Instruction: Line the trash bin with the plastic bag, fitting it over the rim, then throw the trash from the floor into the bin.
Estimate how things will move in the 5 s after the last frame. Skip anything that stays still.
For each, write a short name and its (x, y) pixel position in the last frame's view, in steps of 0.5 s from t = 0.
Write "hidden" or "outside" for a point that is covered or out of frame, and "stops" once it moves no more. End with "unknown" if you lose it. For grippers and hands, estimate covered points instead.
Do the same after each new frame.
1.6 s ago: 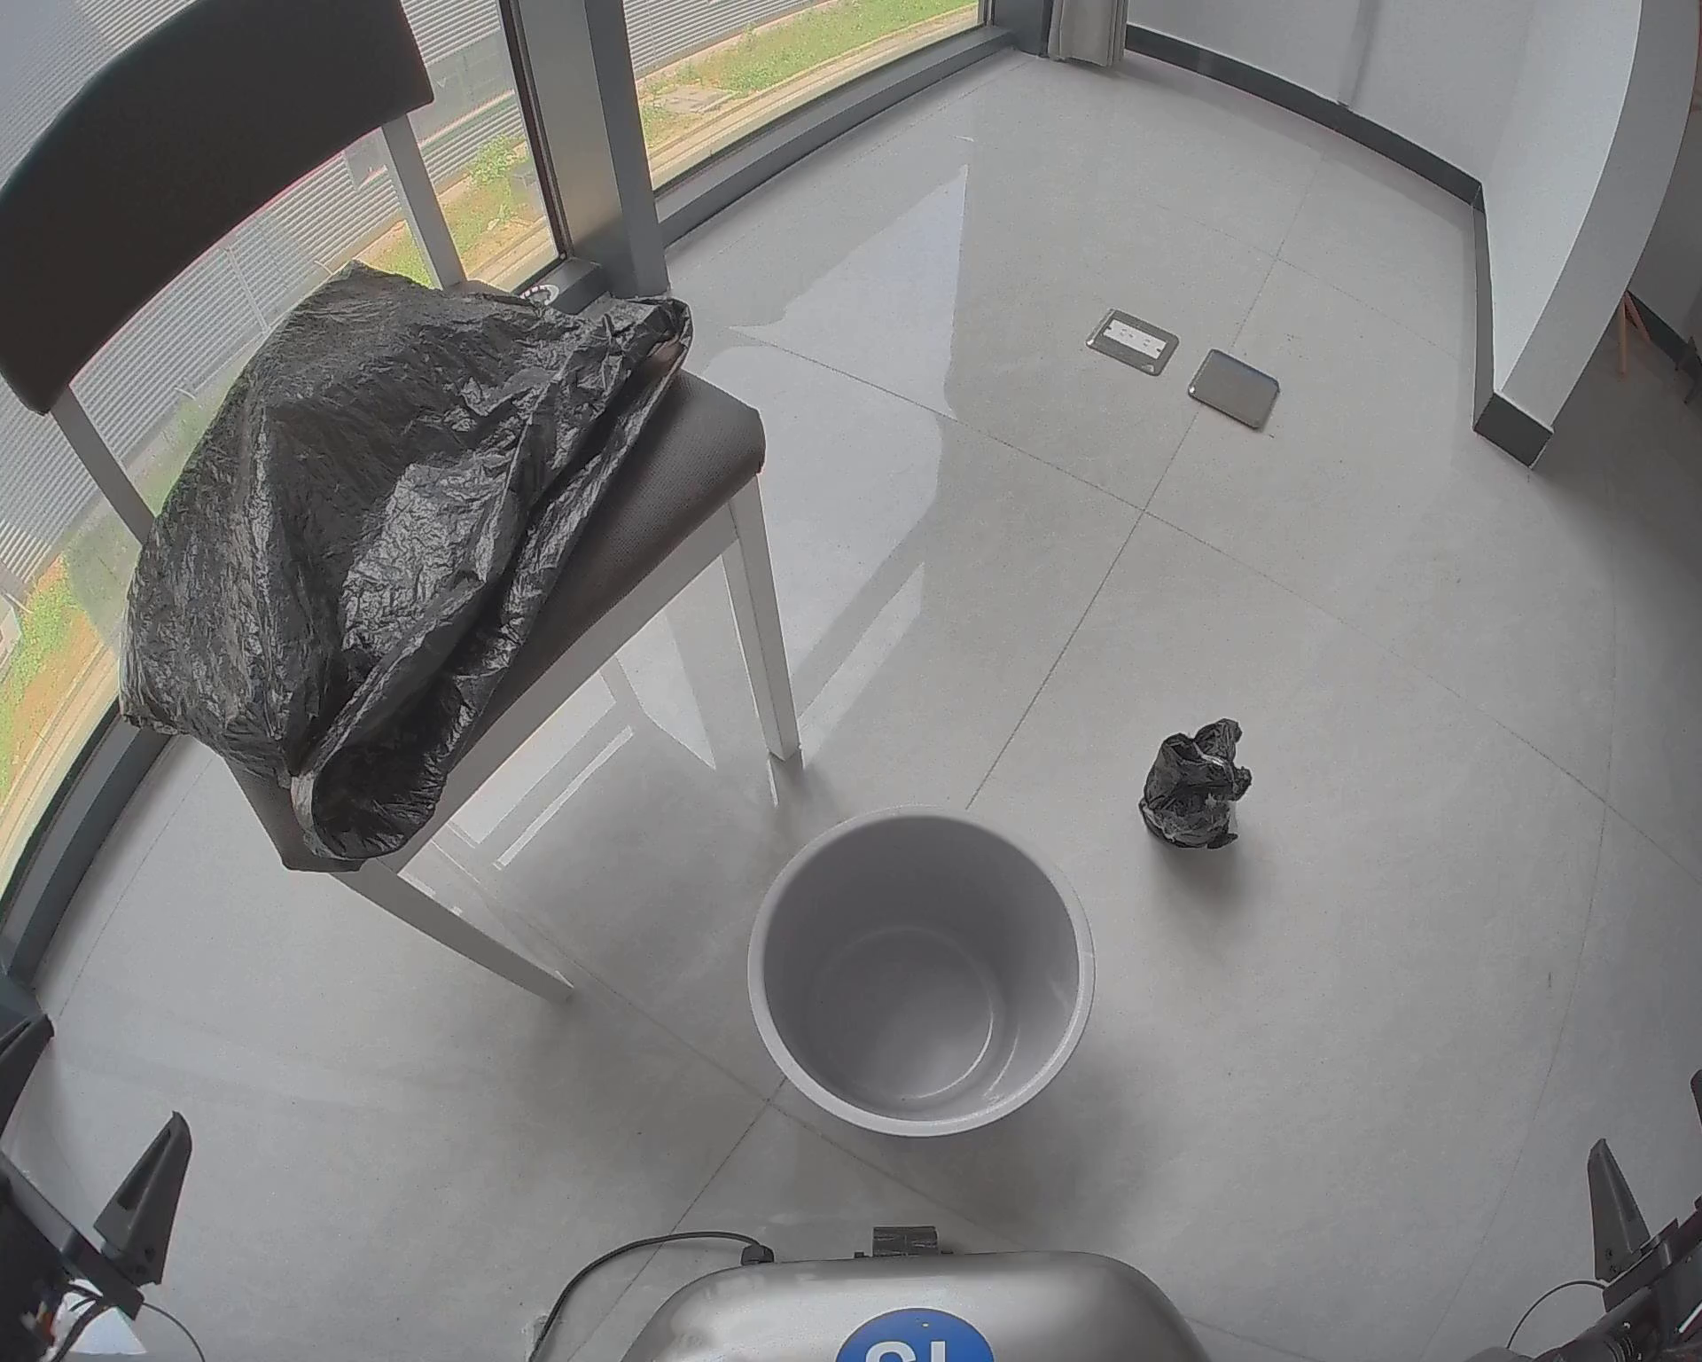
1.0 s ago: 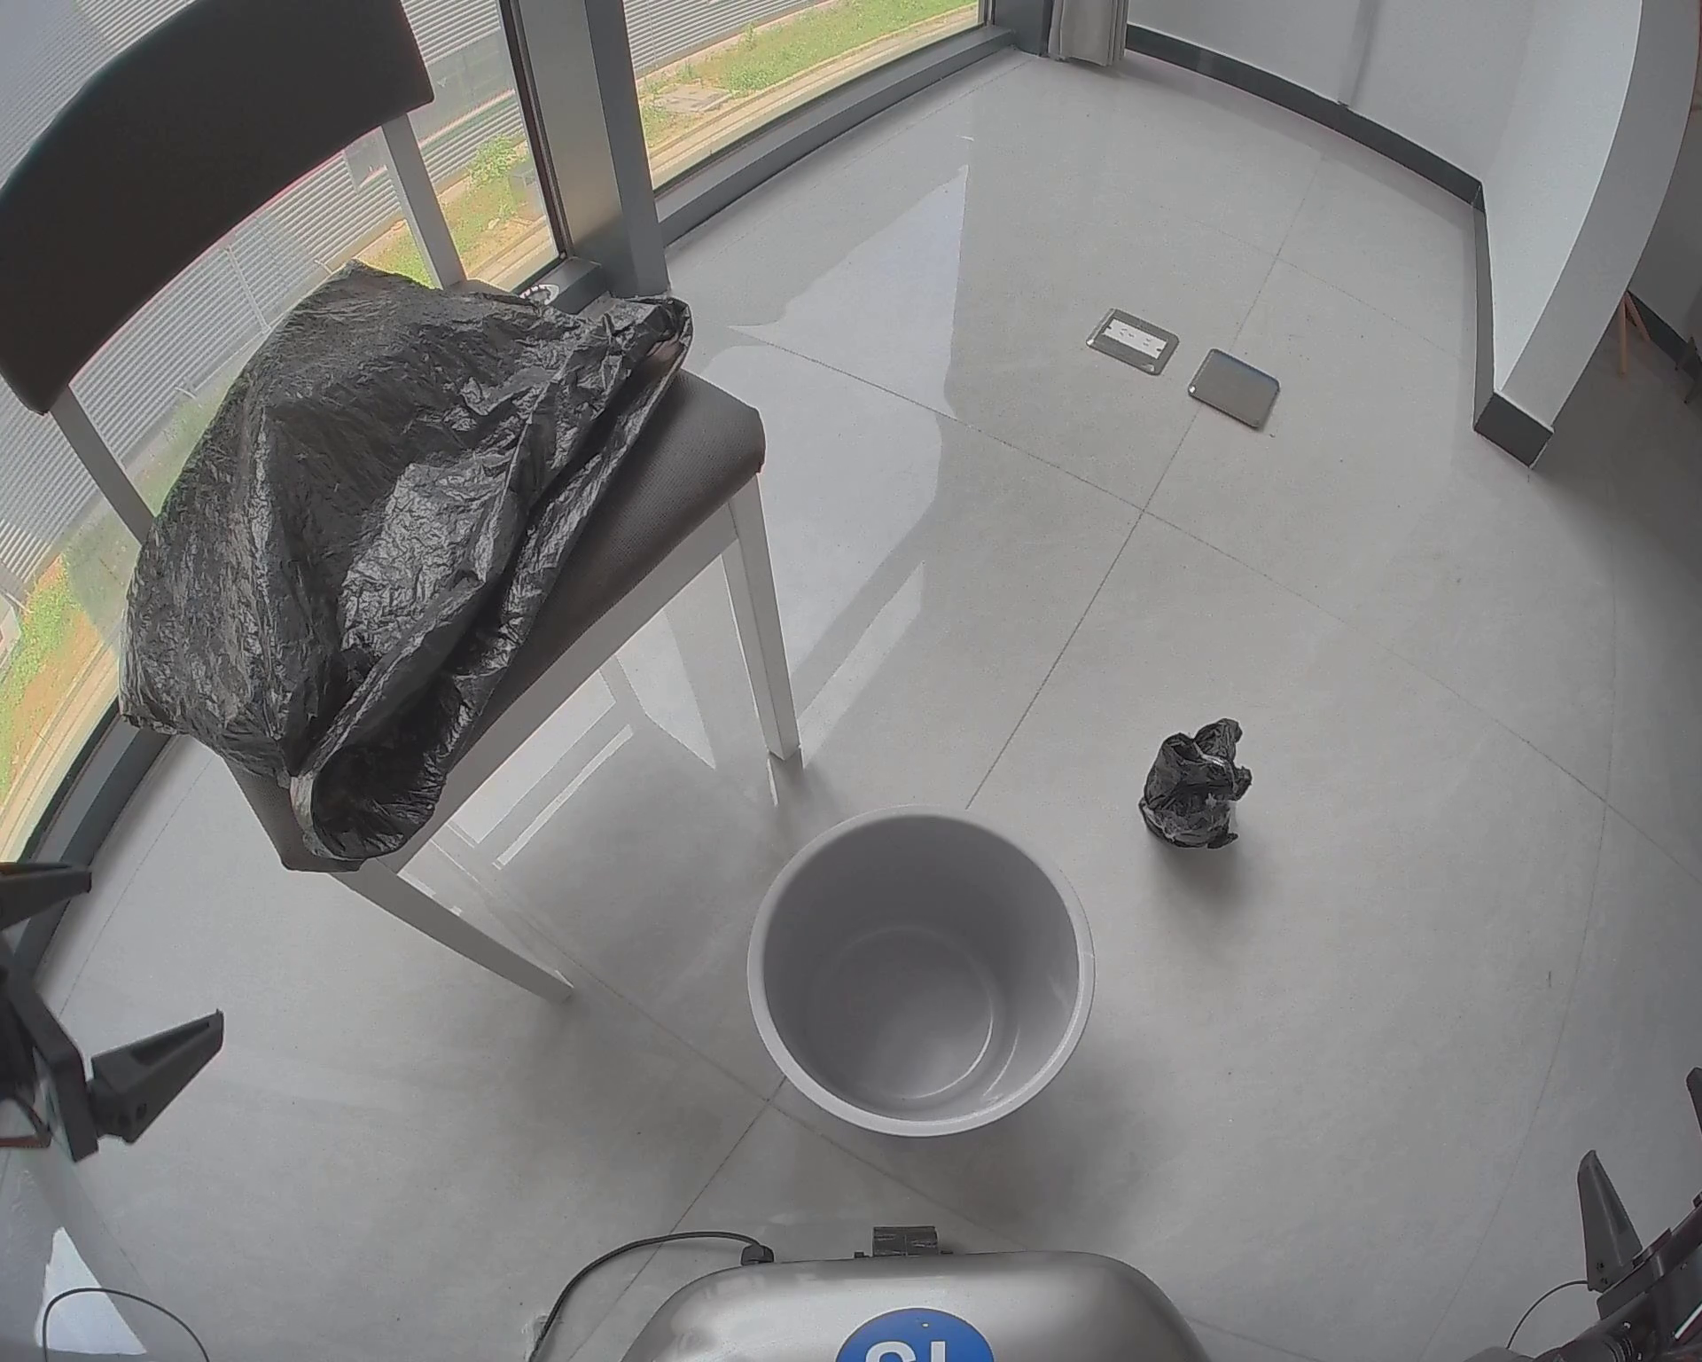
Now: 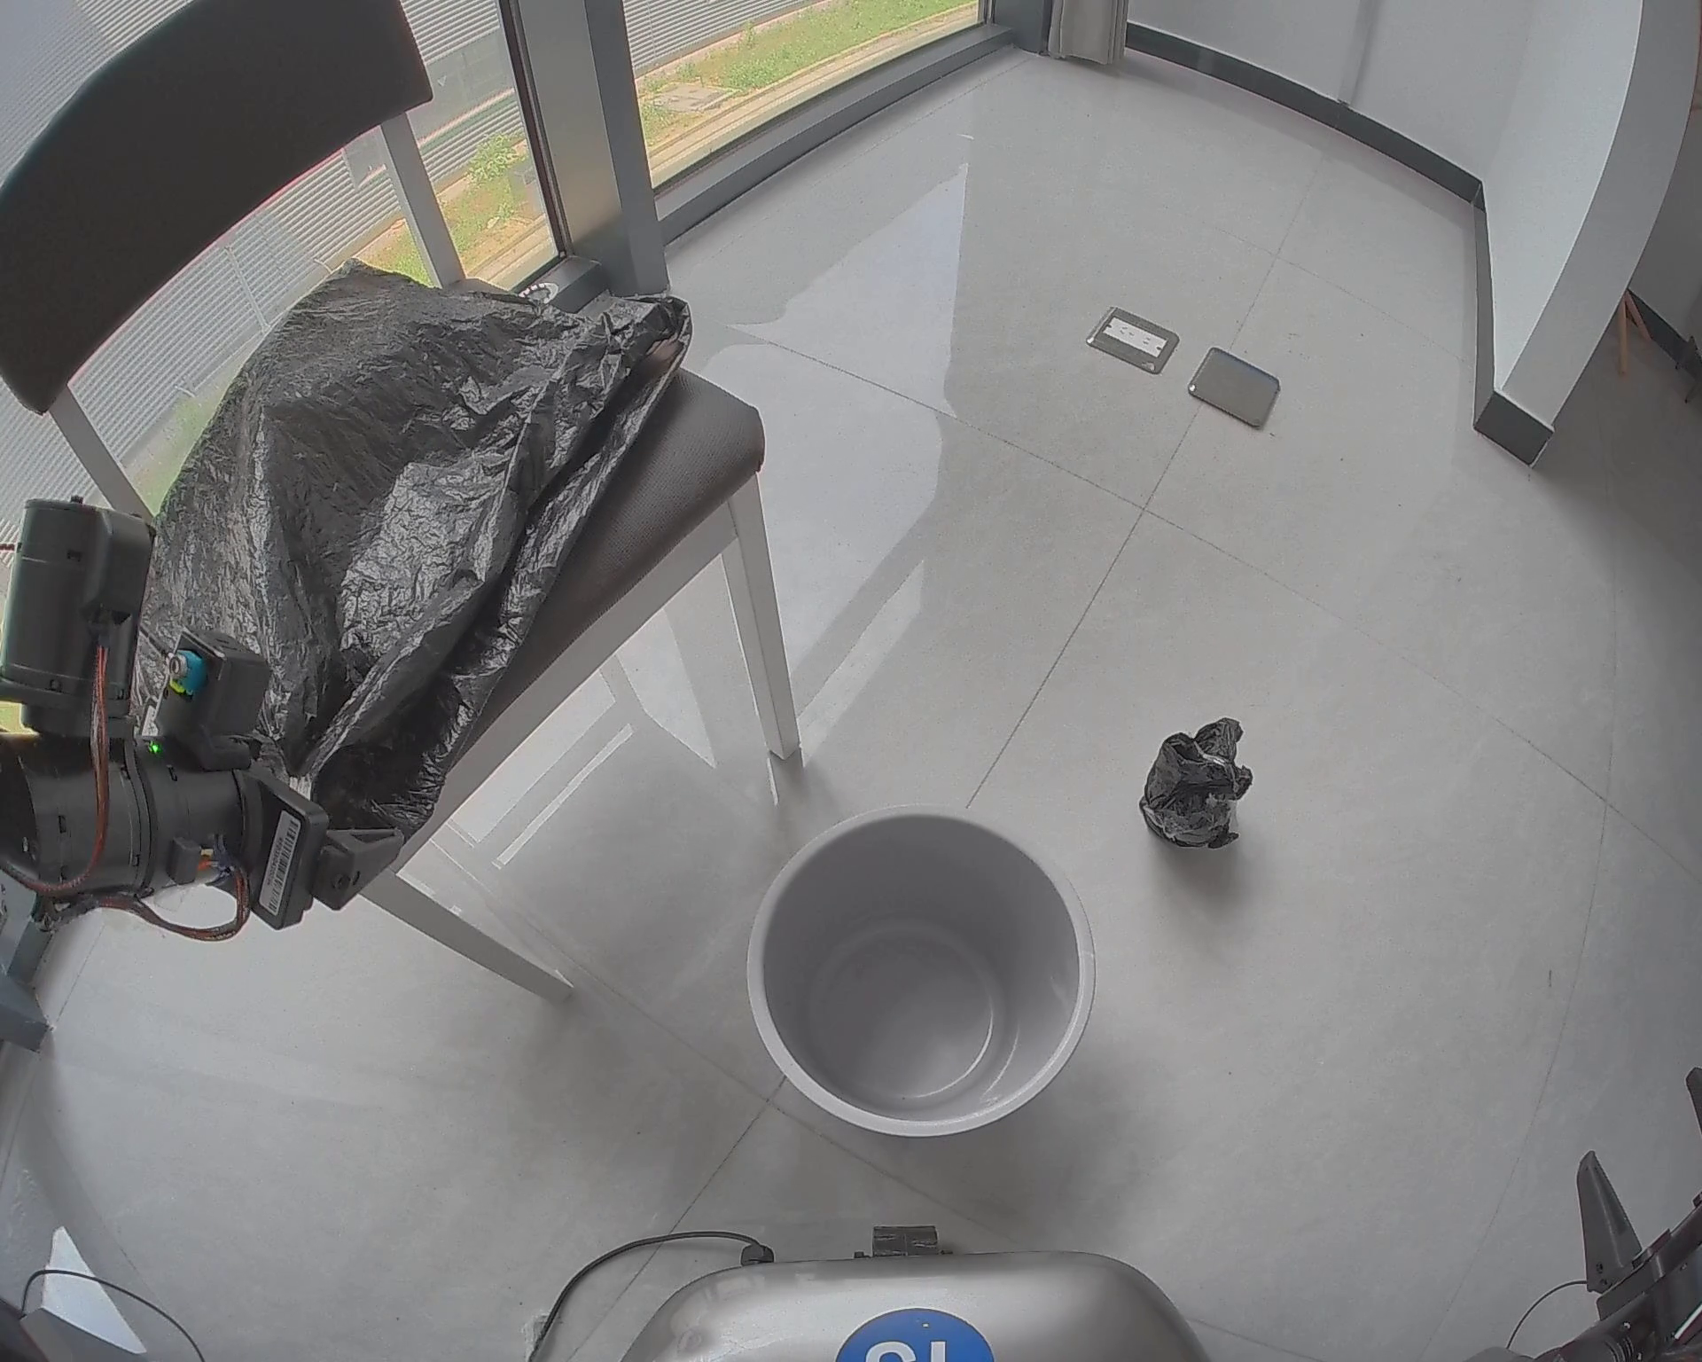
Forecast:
black plastic bag: (388, 540) (391, 539) (394, 537) (399, 559) (419, 572) (453, 596) (502, 667) (562, 765) (612, 878) (718, 958) (723, 1024)
robot's left gripper: (292, 799) (294, 772) (302, 785) (289, 807) (348, 786) (468, 709) (566, 839) (706, 868) (824, 888) (1001, 939) (944, 1062)
robot's right gripper: (1653, 1146) (1652, 1146) (1651, 1147) (1652, 1146) (1658, 1139) (1693, 1079) (1672, 1043) (1633, 949) (1567, 903) (1503, 885) (1493, 897)

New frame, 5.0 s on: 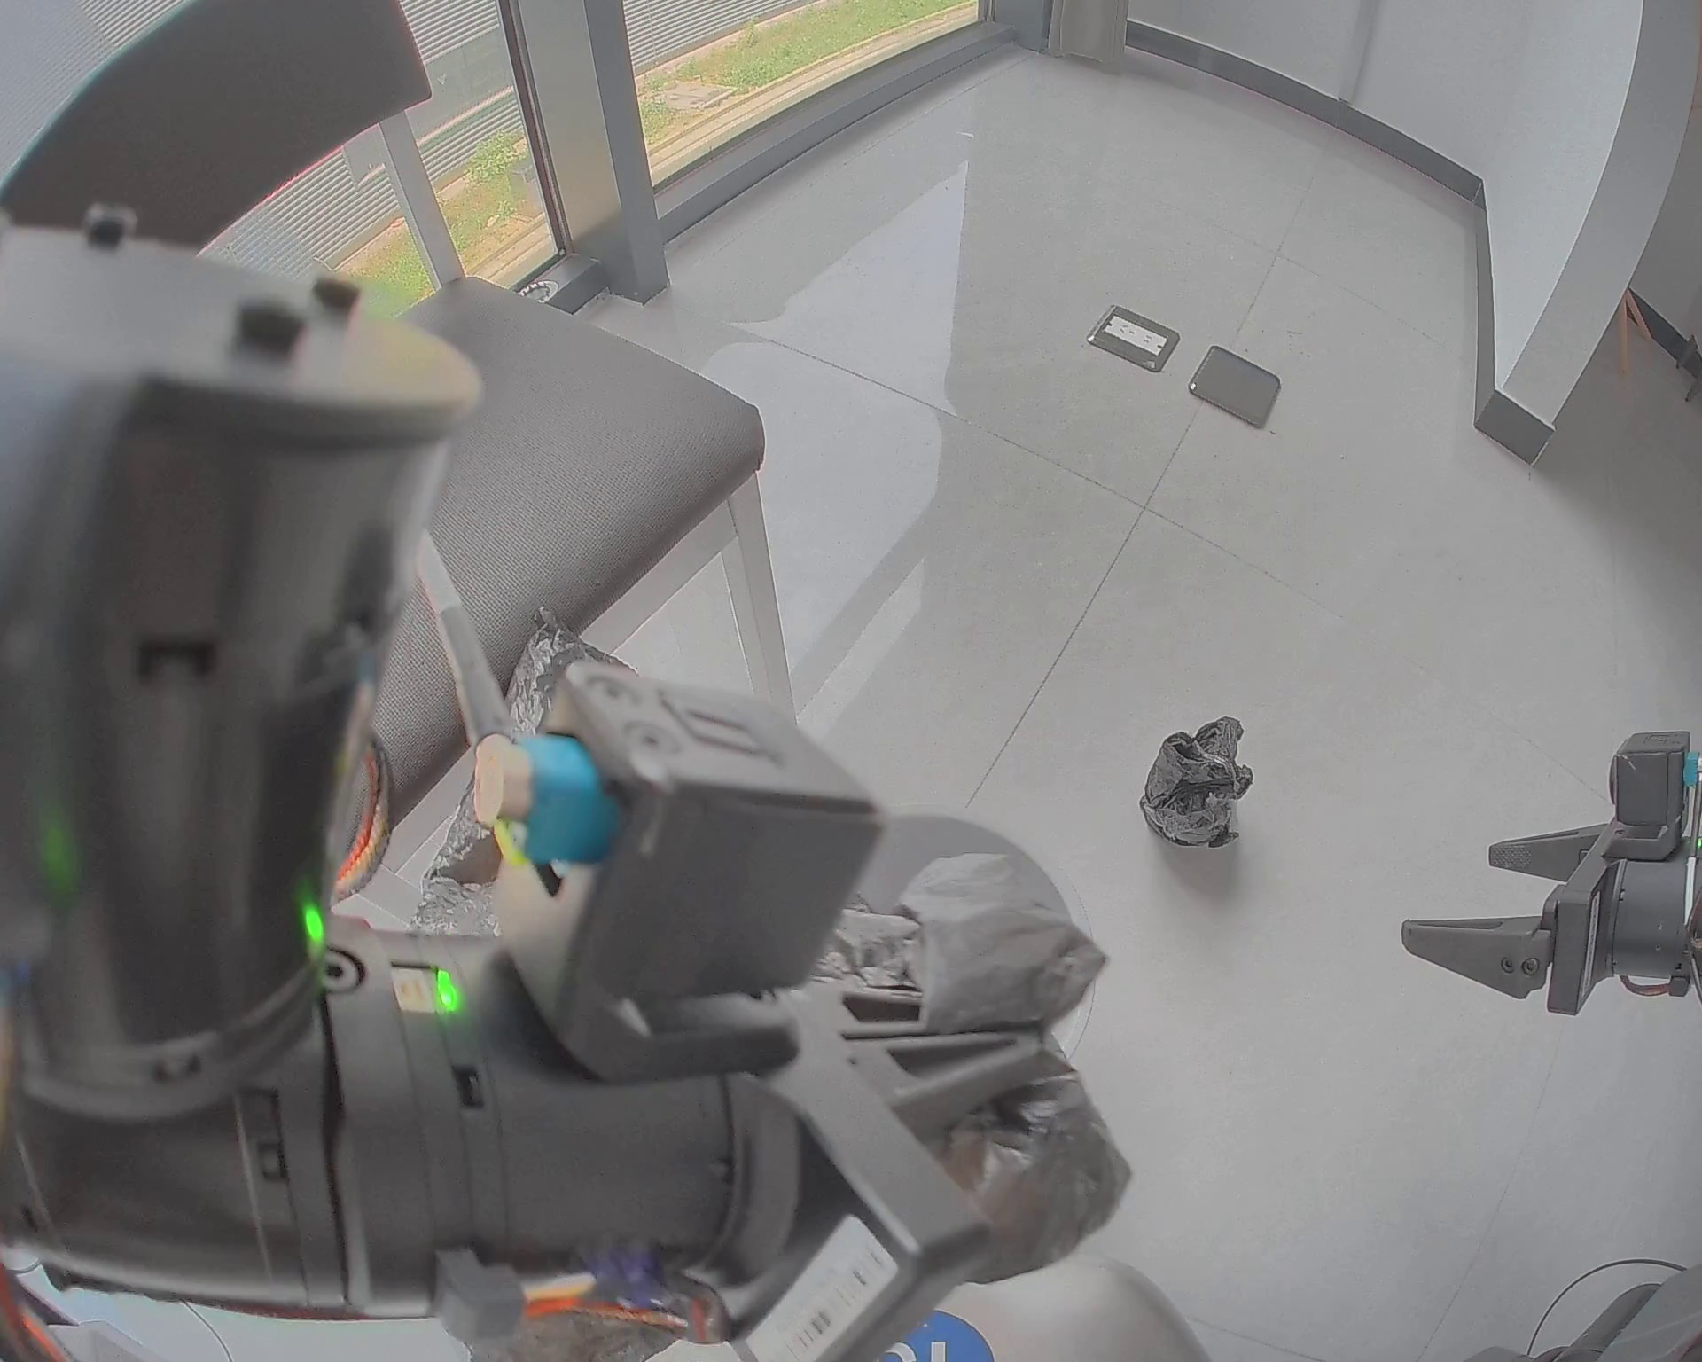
black plastic bag: (723, 1024) (739, 992) (755, 959) (794, 1009) (786, 1024) (741, 1022) (756, 1005) (732, 971) (705, 929) (709, 898) (721, 903)
robot's left gripper: (944, 1062) (953, 890) (894, 763) (935, 861) (899, 826) (877, 807) (883, 774) (868, 704) (853, 597) (868, 552) (915, 541)
robot's right gripper: (1493, 897) (1472, 910) (1458, 917) (1402, 882) (1329, 899) (1267, 780) (1148, 794) (1054, 900) (1017, 955) (951, 898) (884, 974)

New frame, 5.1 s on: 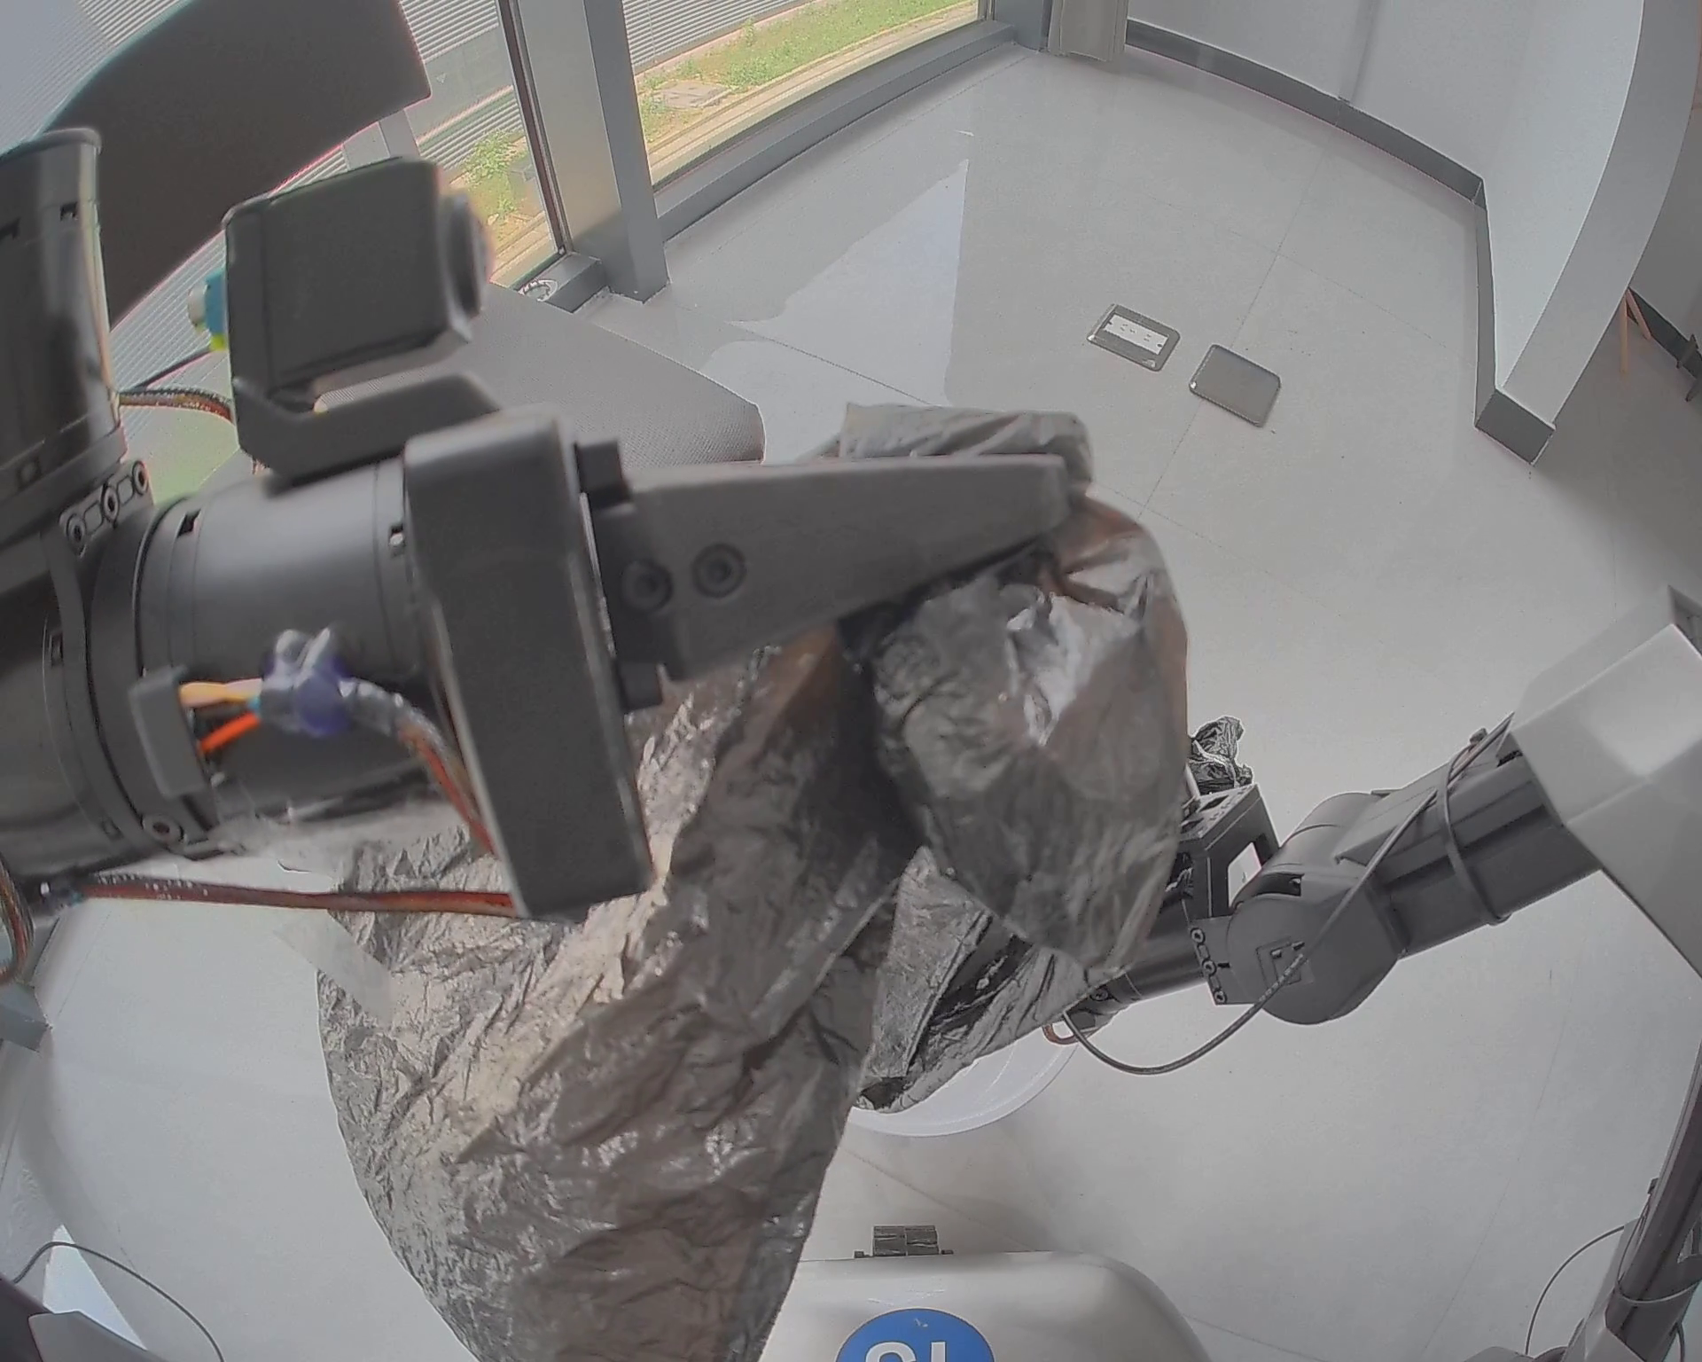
black plastic bag: (723, 905) (717, 905) (721, 897) (729, 888) (771, 891) (891, 1024) (880, 992) (889, 983) (928, 969) (975, 953) (982, 937)
robot's left gripper: (923, 513) (918, 502) (897, 451) (895, 491) (830, 646) (727, 904) (704, 898) (708, 855) (863, 786) (963, 753) (1001, 767)
robot's right gripper: (880, 999) (870, 1031) (854, 1057) (857, 1040) (1018, 1008) (1231, 1053) (1226, 1021) (1226, 1021) (1248, 991) (1289, 1002) (1312, 988)

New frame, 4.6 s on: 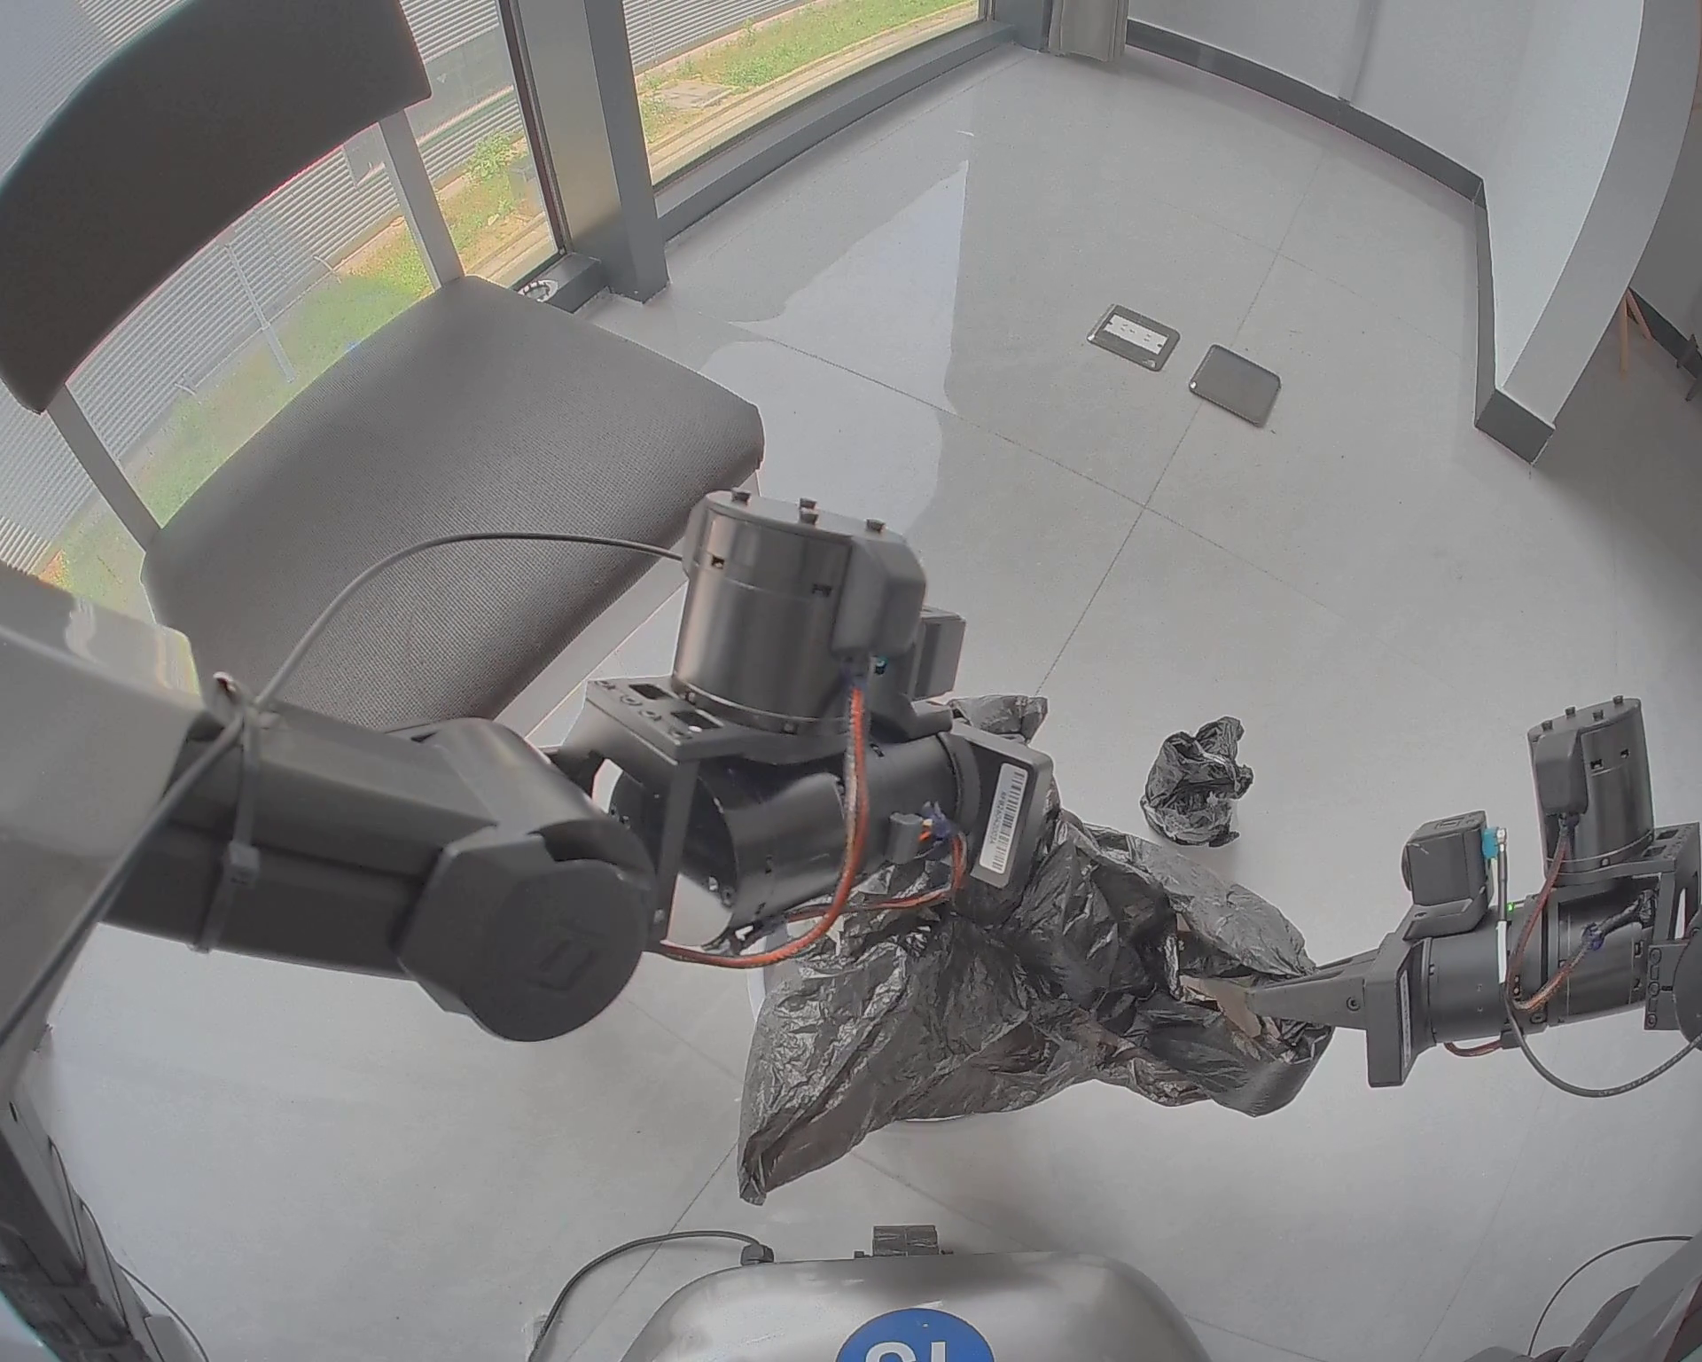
black plastic bag: (984, 950) (982, 934) (980, 917) (984, 908) (1011, 925) (1017, 932) (1018, 936) (983, 938) (945, 933) stops
robot's left gripper: (980, 753) (997, 766) (929, 697) (970, 722) (997, 753) (997, 756) (990, 758) (941, 773) (884, 773) (883, 760) (893, 761)
robot's right gripper: (1296, 997) (1312, 988) (1296, 930) (1256, 936) (1267, 908) (1277, 932) (1278, 936) (1246, 946) (1168, 955) (1187, 952) (1240, 940)

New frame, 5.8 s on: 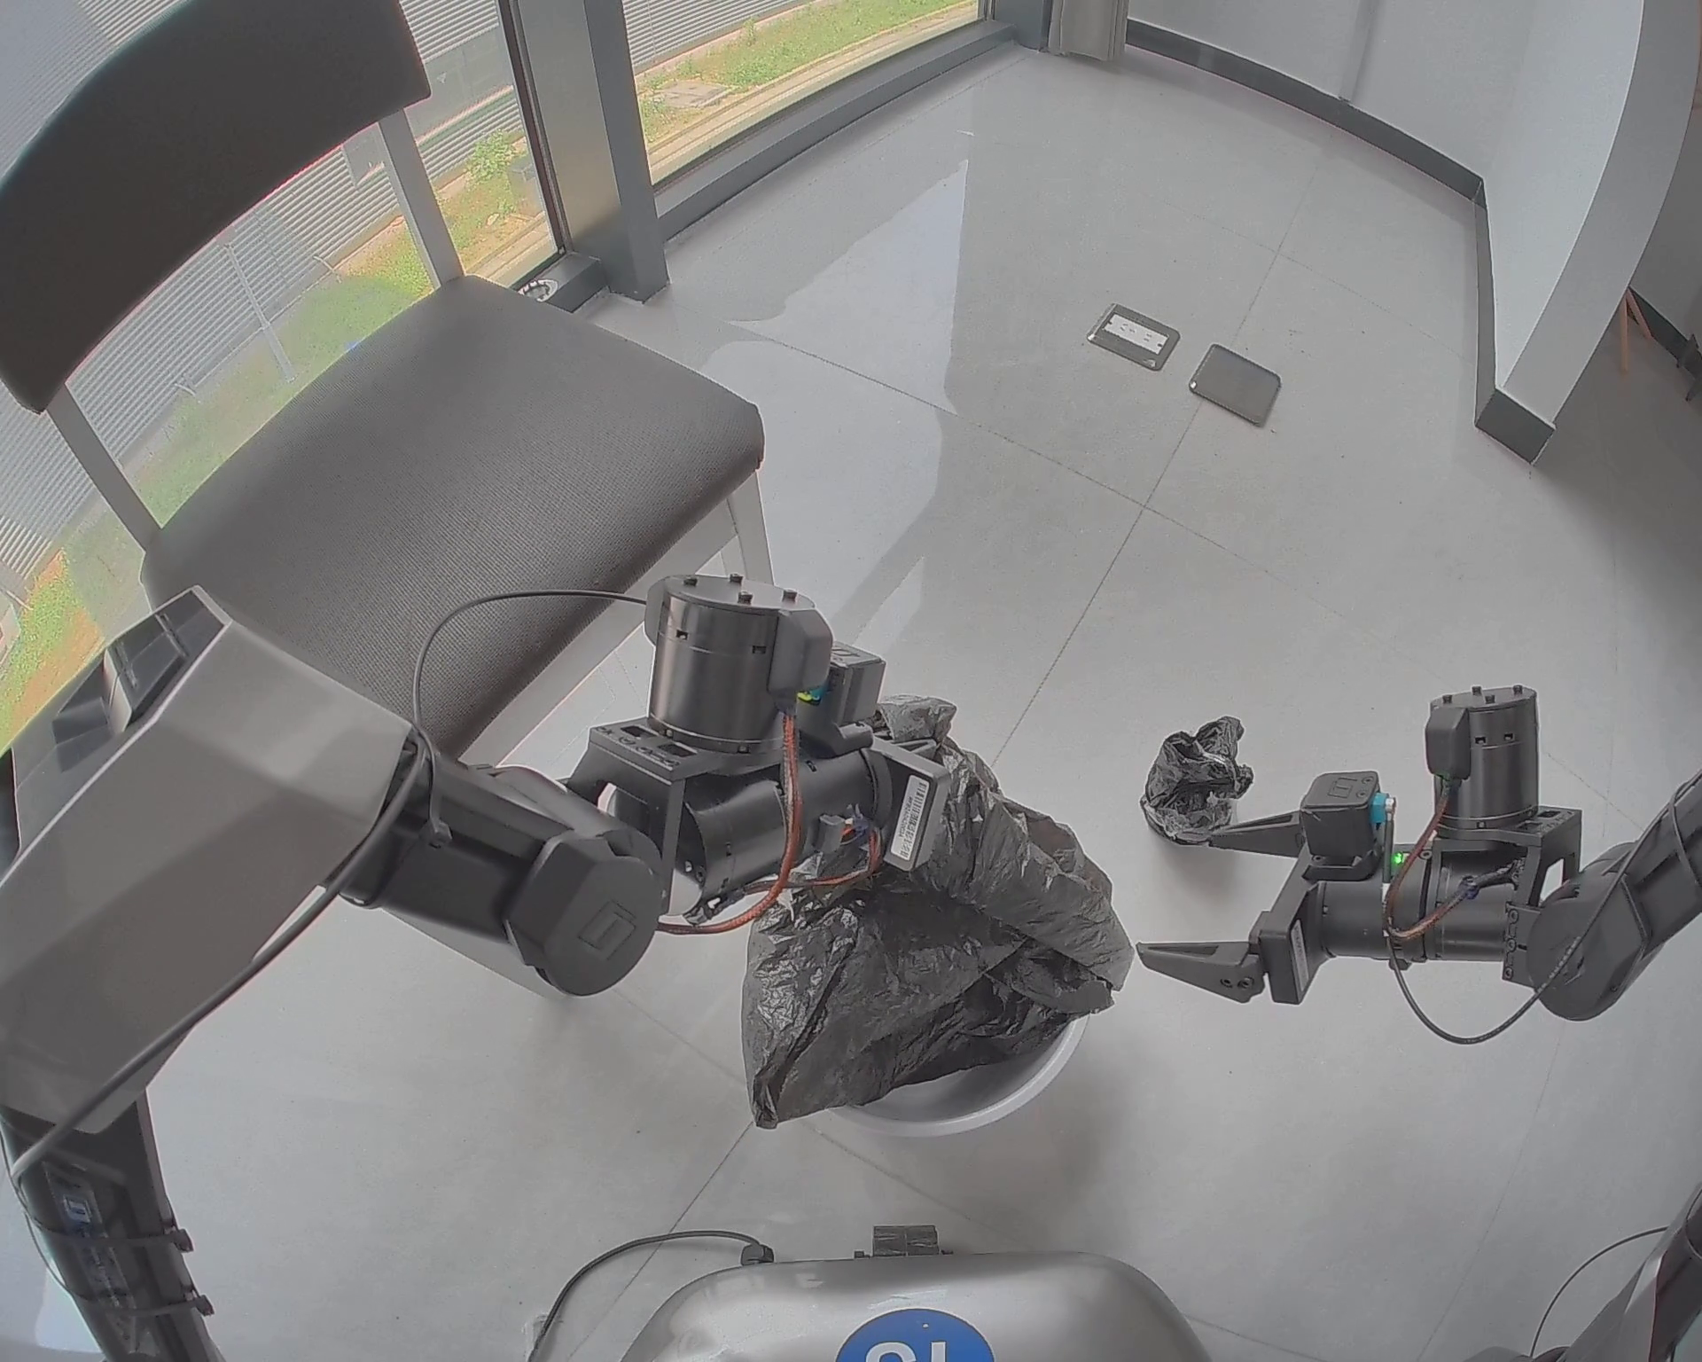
robot's left gripper: (897, 754) (895, 753) (891, 780) (887, 787) (879, 779) (880, 777) (881, 771) (882, 767) (884, 762) (870, 759) (838, 767)
robot's right gripper: (1219, 895) (1111, 887) (1080, 882) (1056, 892) (1086, 868) (1043, 937) (1070, 933) (1056, 951) stops

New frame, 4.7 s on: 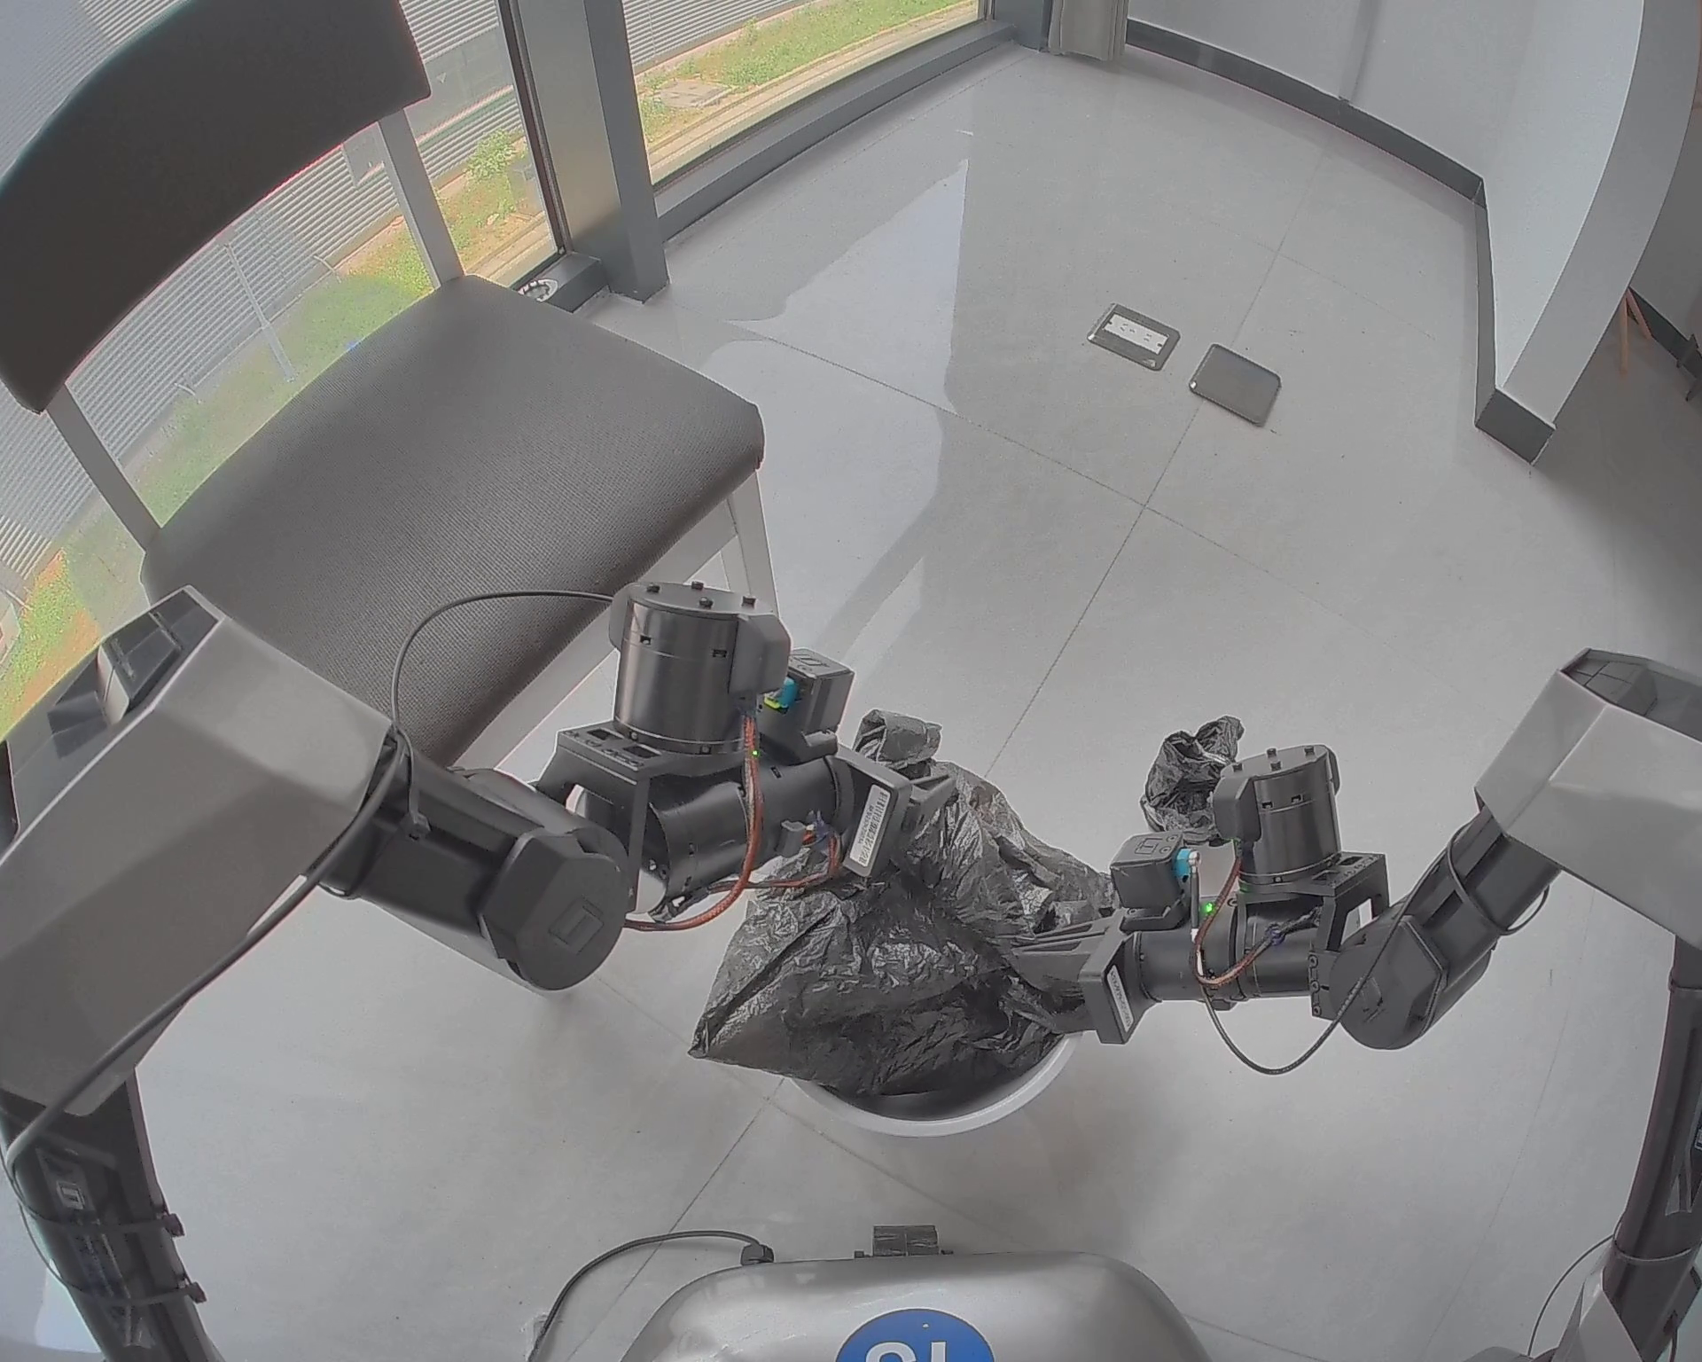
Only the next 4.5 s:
black plastic bag: (907, 934) (907, 934) (910, 931) (913, 929) (918, 927) (923, 924) (932, 925) (943, 930) (955, 934) (968, 936)
robot's left gripper: (862, 759) (794, 848) (765, 914) (755, 948) (812, 956) (884, 975) (870, 915) (836, 893) (888, 937) (914, 962)
robot's right gripper: (1054, 951) (1049, 944) (1048, 915) (1040, 909) (1042, 894) (1056, 893) (1104, 926) (1128, 902) stops

